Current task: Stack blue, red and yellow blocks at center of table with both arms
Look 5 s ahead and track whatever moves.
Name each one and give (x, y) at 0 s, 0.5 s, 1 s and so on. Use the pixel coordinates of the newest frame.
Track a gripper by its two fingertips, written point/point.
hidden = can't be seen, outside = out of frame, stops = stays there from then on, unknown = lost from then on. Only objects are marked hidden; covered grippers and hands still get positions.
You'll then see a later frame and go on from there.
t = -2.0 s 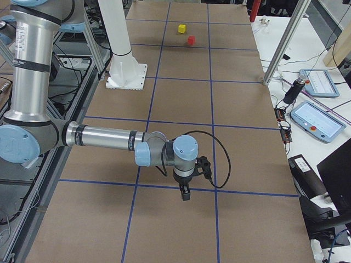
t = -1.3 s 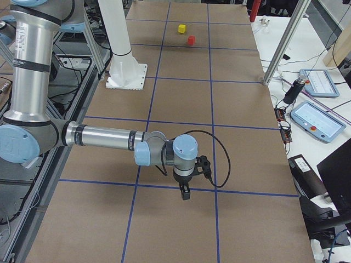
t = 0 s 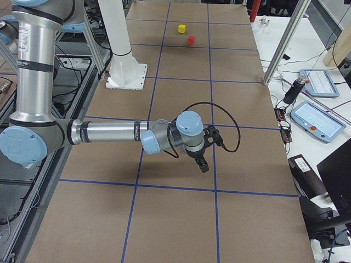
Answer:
blue block: hidden (189, 147) (189, 147) (189, 147) (190, 144) (196, 136) (201, 127) (202, 107) (202, 85) (199, 76) (193, 77)
robot's right gripper: (194, 152)/(203, 169) (187, 143)/(195, 158) (183, 141)/(190, 154) (187, 137)/(194, 150) (186, 140)/(193, 152) (189, 142)/(192, 148) (199, 126)/(203, 132) (208, 100)/(211, 106) (204, 78)/(205, 83) (197, 74)/(197, 79) (193, 75)/(193, 80)

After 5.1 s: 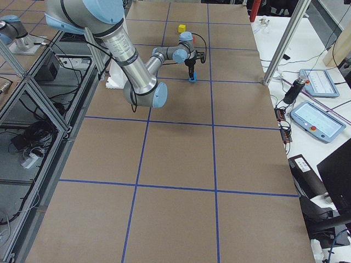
red block: (191, 40) (191, 40) (191, 40) (191, 40) (191, 40) (191, 40) (191, 40) (189, 39) (190, 38) (197, 44) (195, 54)
robot's left gripper: outside outside outside (199, 10)/(197, 13) (194, 31)/(193, 36) (193, 36)/(191, 42) (193, 39)/(191, 45) (192, 41)/(190, 44) (193, 39)/(192, 43) (199, 45)/(199, 49) (198, 58)/(199, 62)
robot's right gripper: (193, 75)/(193, 80) (204, 68)/(205, 77) (222, 72)/(225, 82) (227, 99)/(235, 110) (220, 132)/(230, 146) (215, 143)/(225, 159) (215, 144)/(224, 159) (215, 144)/(224, 159) (214, 146)/(223, 162) (209, 154)/(216, 170) (201, 166)/(206, 184)

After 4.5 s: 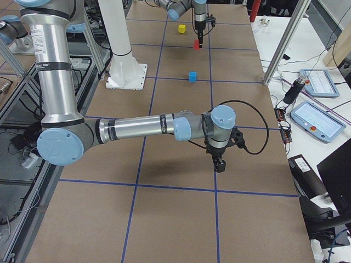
red block: (197, 44) (195, 55) (193, 65) (192, 70) stops
robot's left gripper: (199, 45)/(199, 49) (198, 58)/(199, 62) (195, 69)/(195, 73) (195, 70)/(195, 74) stops
robot's right gripper: (209, 154)/(216, 171) (201, 166)/(206, 185) (199, 168)/(204, 187) stops

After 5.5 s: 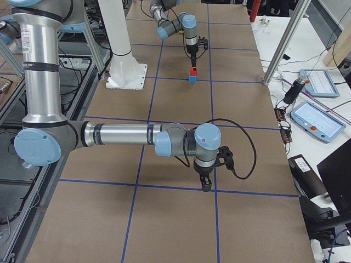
yellow block: (182, 28) (182, 28) (182, 28) (182, 28) (182, 28) (182, 28) (182, 29) (183, 30) (183, 31) (189, 36) (195, 44)
robot's left gripper: (193, 59)/(193, 66) (192, 36)/(189, 42) (191, 20)/(187, 26) (187, 19)/(183, 24) (185, 23)/(183, 27) (184, 24)/(182, 28) (182, 28)/(179, 32) (181, 30)/(178, 34) (181, 32)/(179, 35) (190, 38)/(188, 41) (194, 46)/(193, 49)

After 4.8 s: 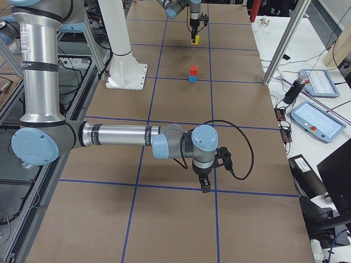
yellow block: (195, 39) (195, 49) (194, 59) (193, 63) stops
robot's left gripper: (194, 41)/(193, 45) (195, 53)/(195, 57) (194, 61)/(194, 65) (190, 64)/(190, 68) (190, 64)/(190, 69) (191, 64)/(191, 69) (192, 64)/(192, 69) (192, 60)/(193, 68) (194, 47)/(193, 54) (195, 23)/(192, 29) (198, 1)/(194, 7)
robot's right gripper: (199, 170)/(204, 189) (199, 170)/(204, 189) (199, 170)/(204, 189) (198, 171)/(203, 190) (198, 171)/(203, 190) (198, 171)/(203, 190) (198, 171)/(203, 190) (198, 171)/(202, 190) (196, 172)/(201, 191) (191, 175)/(195, 195) (189, 176)/(193, 196)

